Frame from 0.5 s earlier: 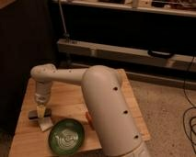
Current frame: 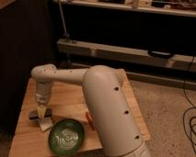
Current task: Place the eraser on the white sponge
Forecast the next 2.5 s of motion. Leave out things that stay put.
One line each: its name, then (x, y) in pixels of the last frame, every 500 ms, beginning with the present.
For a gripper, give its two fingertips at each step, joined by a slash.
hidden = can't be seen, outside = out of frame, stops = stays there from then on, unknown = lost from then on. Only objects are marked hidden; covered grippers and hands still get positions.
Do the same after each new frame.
dark gray eraser: (40, 115) (42, 114) (43, 115) (43, 115) (44, 116) (46, 117)
robot's right gripper: (41, 119)/(42, 112) (43, 118)/(44, 111) (43, 119)/(44, 112) (44, 121)/(45, 110) (44, 122)/(46, 109) (44, 124)/(46, 108)

